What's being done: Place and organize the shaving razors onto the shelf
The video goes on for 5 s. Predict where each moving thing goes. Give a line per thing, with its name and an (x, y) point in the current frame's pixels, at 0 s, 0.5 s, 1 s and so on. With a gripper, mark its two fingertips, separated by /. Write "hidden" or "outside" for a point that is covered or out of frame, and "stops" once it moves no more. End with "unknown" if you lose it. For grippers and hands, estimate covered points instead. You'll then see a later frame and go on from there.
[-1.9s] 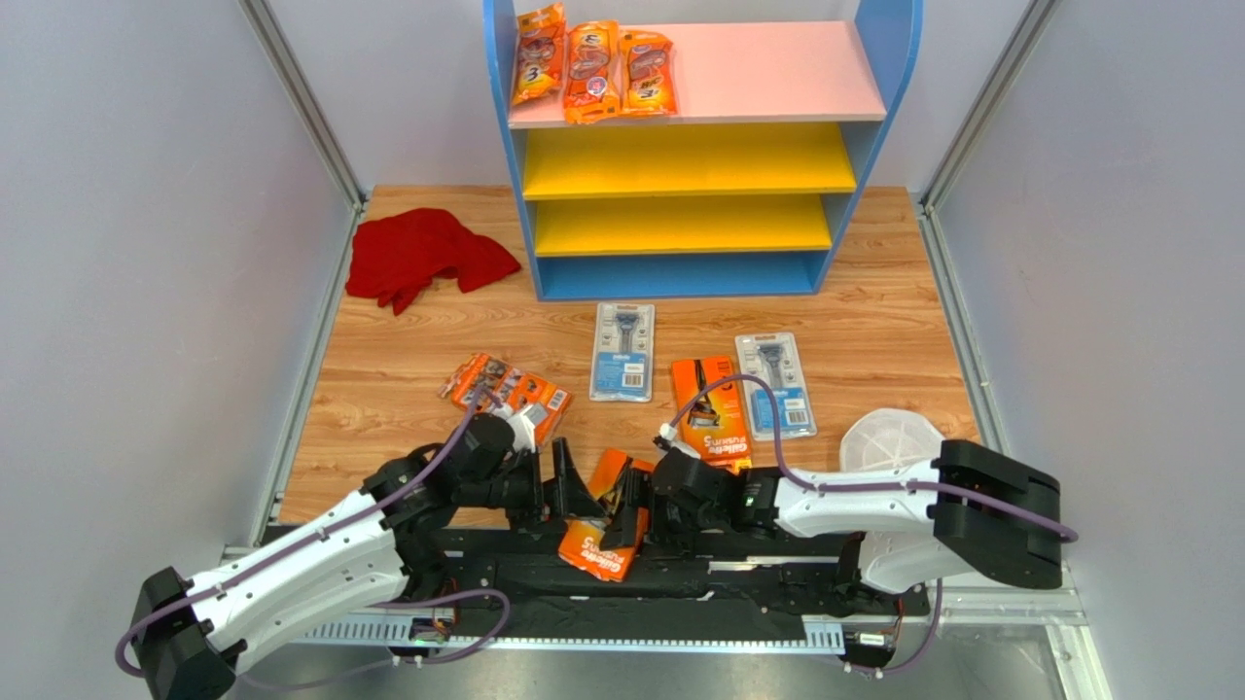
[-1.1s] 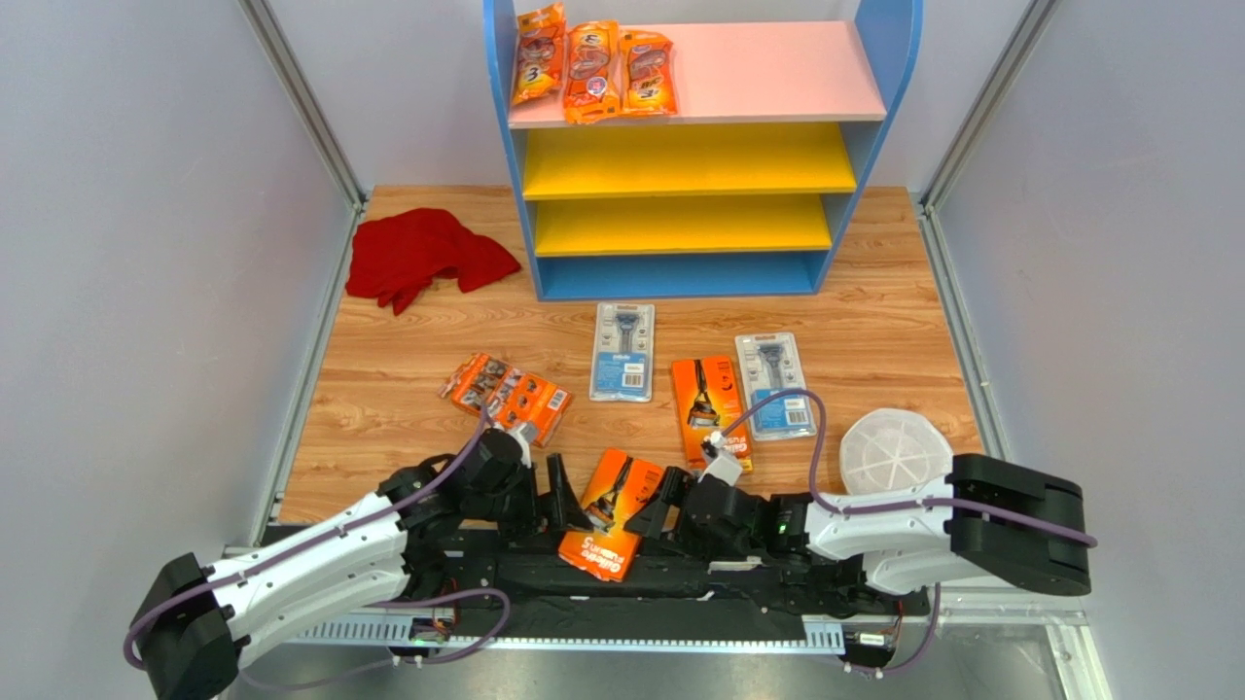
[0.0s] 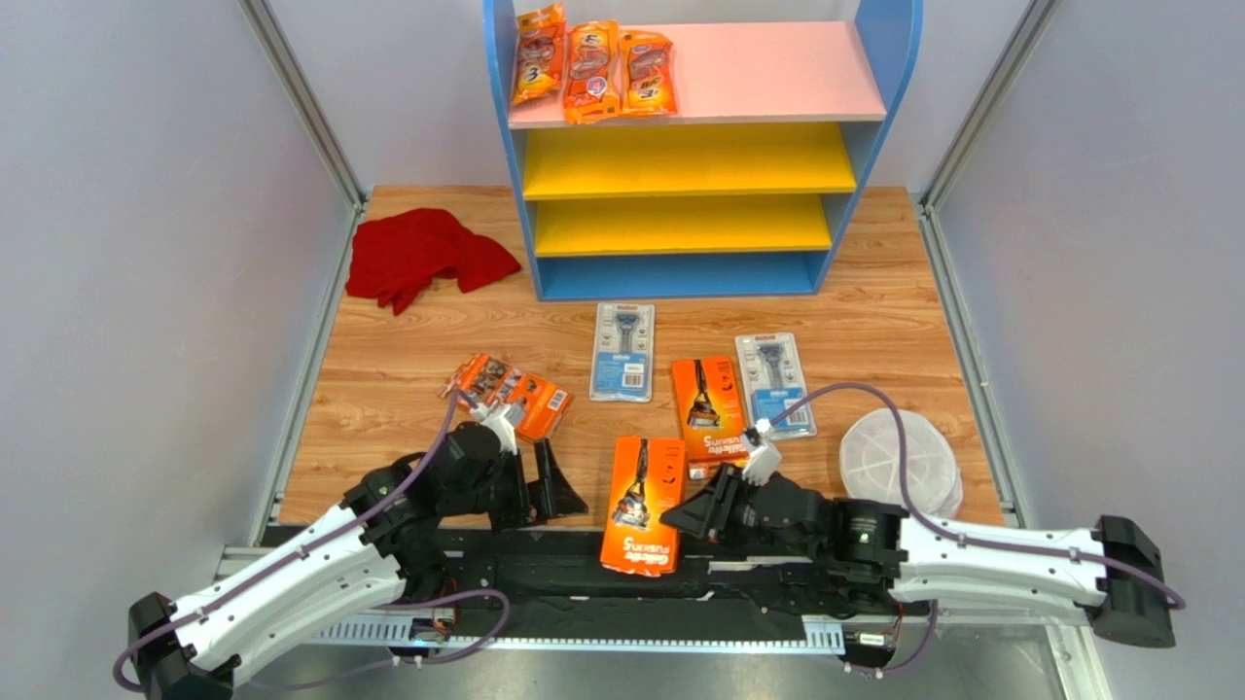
orange razor box: (644, 506) (682, 515) (640, 521) (624, 541) (624, 545) (627, 518) (637, 469) (645, 451) stops
robot's left gripper: (546, 518)/(586, 507) (571, 502)/(603, 497) (583, 506)/(613, 503) (594, 490)/(614, 492) (606, 492)/(610, 495) (599, 473)/(606, 474) (598, 408)/(605, 407) (608, 402)/(611, 400) (605, 399)/(606, 397) (599, 408)/(605, 403) (522, 390)/(563, 378)
robot's right gripper: (664, 519)/(671, 522) (703, 530)/(712, 532) (660, 530)/(669, 529) (644, 551)/(652, 548) (646, 557)/(656, 552) (659, 510)/(693, 502) (672, 498)/(704, 496) (662, 498)/(685, 497) (668, 487)/(672, 487) stops

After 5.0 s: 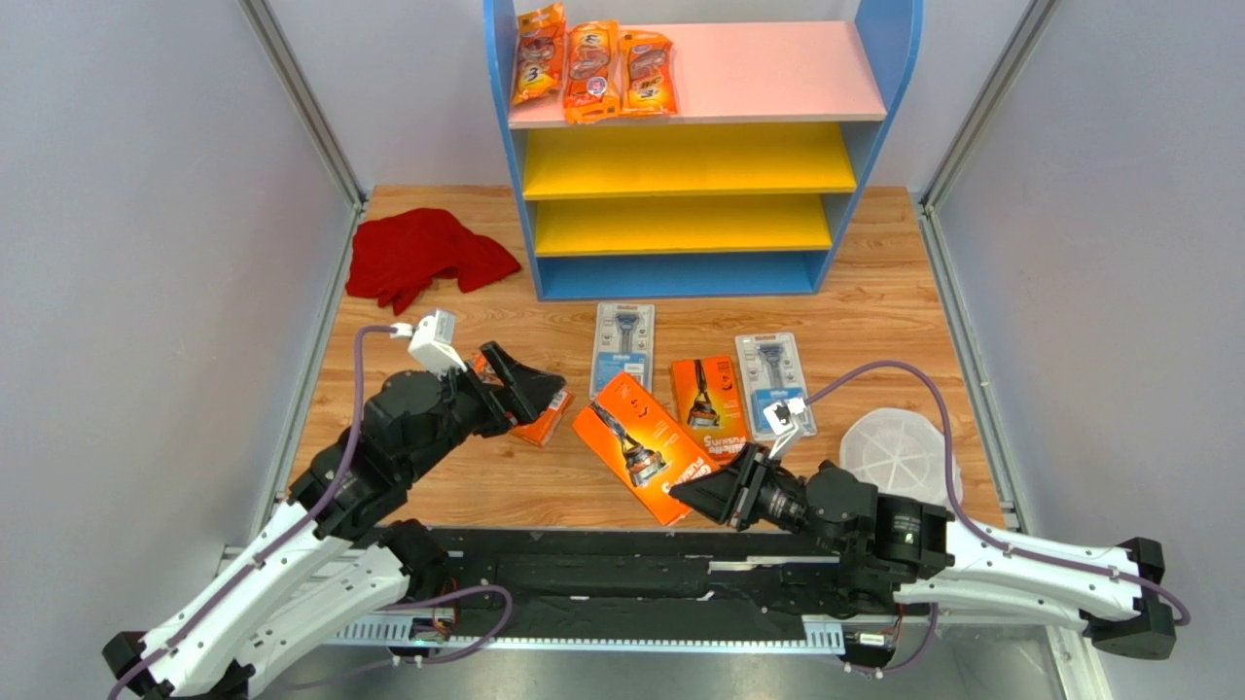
orange razor box: (648, 449) (642, 432) (615, 359) (610, 279) (611, 231) (604, 191) (588, 166) (585, 143) (581, 128) (577, 134) (571, 135)
robot's left gripper: (522, 390)/(562, 378) (478, 440)/(527, 423) (482, 456)/(532, 441) (494, 466)/(543, 453) stops
robot's right gripper: (673, 492)/(678, 491) (668, 476)/(675, 475) (641, 405)/(649, 405) (630, 321)/(639, 323) (627, 267)/(633, 273) (614, 234)/(618, 242) (598, 195)/(601, 204) (592, 171)/(593, 180) (582, 161)/(583, 171) (579, 163)/(582, 176) (563, 162)/(570, 185)

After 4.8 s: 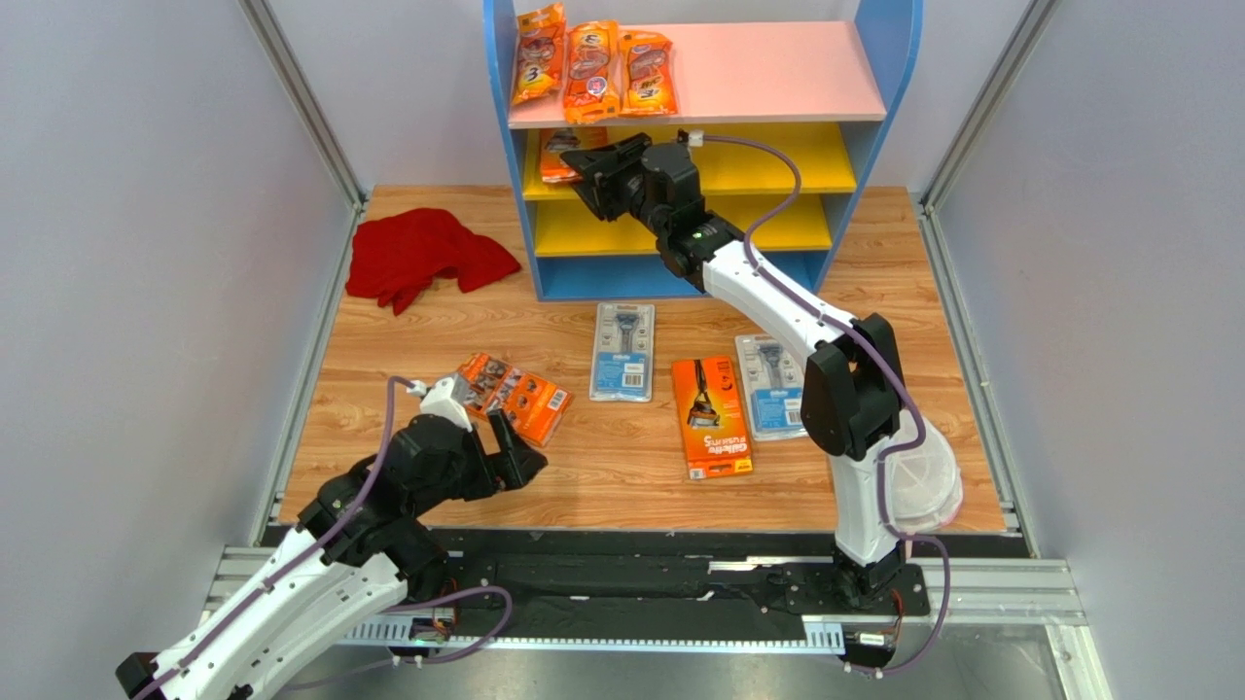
robot's left gripper: (499, 469)/(544, 458) (500, 470)/(545, 460) (500, 470)/(545, 460) (502, 470)/(547, 459) (514, 468)/(559, 458) (567, 470)/(607, 464) (661, 461)/(689, 456) (685, 476)/(708, 470) (689, 482)/(710, 475) (701, 477)/(707, 474) (695, 476)/(695, 476)
robot's right gripper: (568, 154)/(574, 175) (562, 180)/(573, 208) (583, 204)/(599, 242) (647, 263)/(673, 294) (706, 391)/(738, 419) (721, 412)/(754, 441) (743, 432)/(775, 466) (735, 447)/(764, 480) (724, 441)/(750, 471) stops

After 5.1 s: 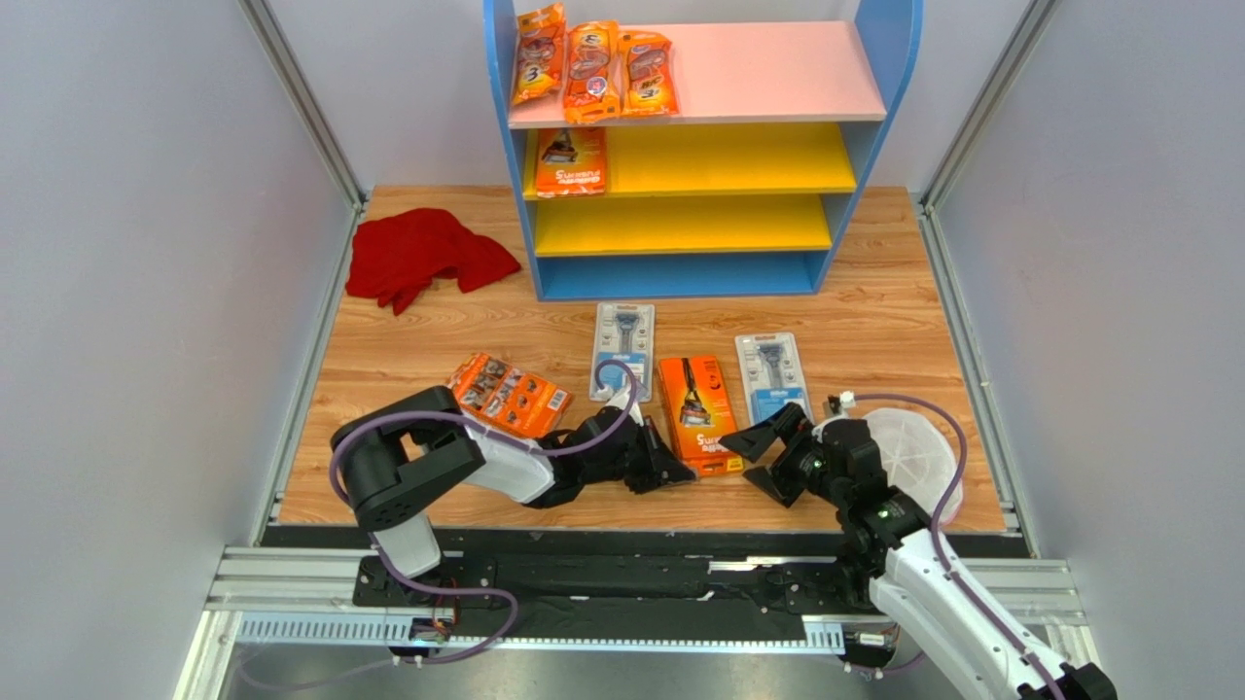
orange razor box: (698, 416) (691, 420) (690, 422) (690, 411) (689, 409) (692, 412) (696, 425) (680, 387) (659, 325) (648, 253) (661, 201)
robot's left gripper: (694, 475)/(694, 475) (683, 476)/(683, 476) (691, 476)/(691, 476) (696, 477)/(696, 477) (698, 477)/(698, 476) (674, 485)/(702, 471) (570, 438)/(620, 432) (485, 454)/(539, 444) (497, 476)/(551, 468) stops
robot's right gripper: (721, 440)/(743, 471) (717, 453)/(736, 486) (714, 436)/(726, 467) (717, 443)/(719, 449) (719, 443)/(720, 444) (722, 446)/(722, 447) (726, 462)/(727, 463) (717, 419)/(717, 420) (700, 361)/(701, 362) (682, 280)/(683, 281) (696, 240)/(697, 241)

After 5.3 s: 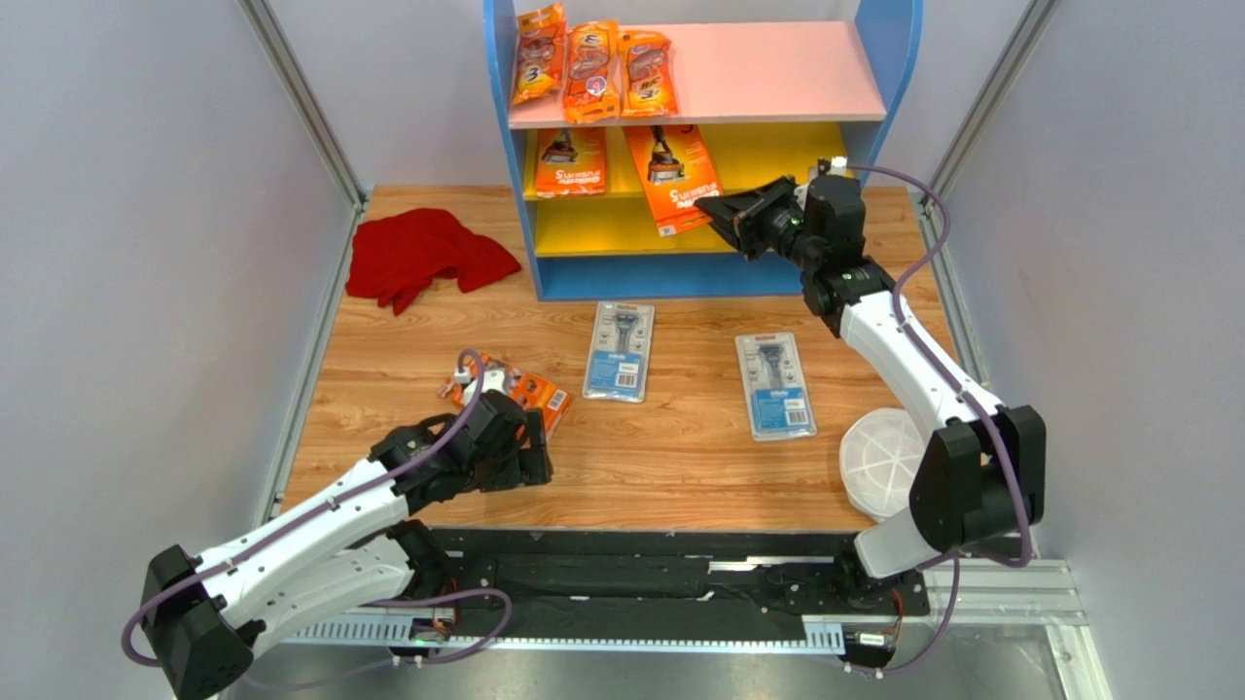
orange razor box: (671, 169) (665, 138) (645, 140) stops
orange razor box with barcode: (508, 395) (508, 395) (508, 395) (508, 395) (508, 395) (508, 395) (508, 395) (508, 395) (508, 395) (508, 403) (532, 427)
robot's left gripper: (495, 475)/(548, 467) (493, 472)/(547, 465) (493, 467)/(545, 460) (492, 465)/(545, 458) (493, 466)/(545, 460) (496, 466)/(547, 460) (493, 458)/(539, 437) (473, 458)/(504, 419) (470, 453)/(499, 413) (477, 445)/(504, 405) (503, 446)/(534, 413)
robot's right gripper: (700, 203)/(701, 204) (686, 170)/(686, 172) (657, 173)/(657, 175) (649, 168)/(652, 184) (639, 170)/(650, 210) (694, 206)/(711, 251) (688, 296)/(718, 333) (583, 367)/(624, 390) (532, 345)/(572, 360) (521, 386)/(561, 397) (522, 468)/(564, 473)

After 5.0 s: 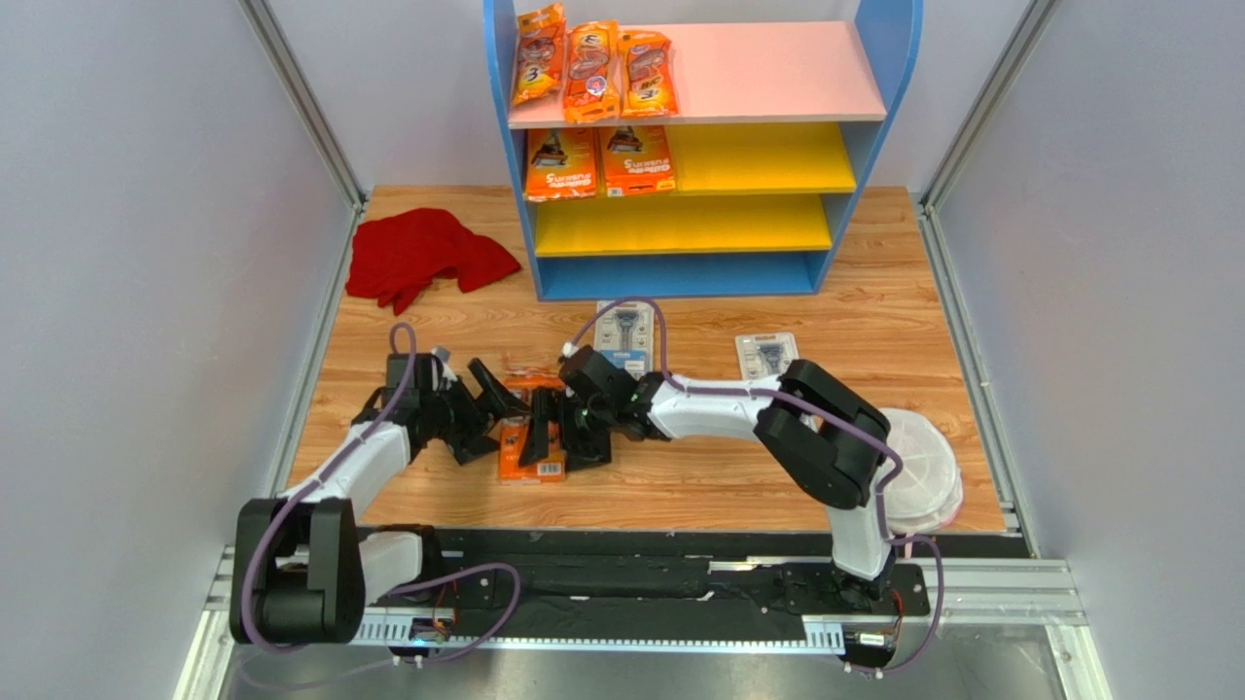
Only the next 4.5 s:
orange razor box with barcode: (531, 426) (558, 451) (560, 451) (564, 446) (572, 470) (579, 488) (577, 487) (610, 466) (650, 472) (643, 498)
robot's left gripper: (499, 443)/(529, 410) (521, 475)/(553, 449) (519, 503)/(554, 476) (531, 481)/(565, 452) (534, 508)/(570, 485) (544, 545)/(582, 524) (538, 545)/(578, 524) (550, 508)/(587, 491) (581, 490)/(610, 486) (605, 488)/(625, 494)
robot's right gripper: (521, 461)/(563, 466) (547, 485)/(592, 491) (558, 488)/(603, 496) (555, 469)/(595, 480) (557, 509)/(599, 515) (580, 529)/(616, 543) (574, 531)/(580, 536) (602, 510)/(609, 514) (669, 526)/(675, 526) (666, 561)/(672, 558)

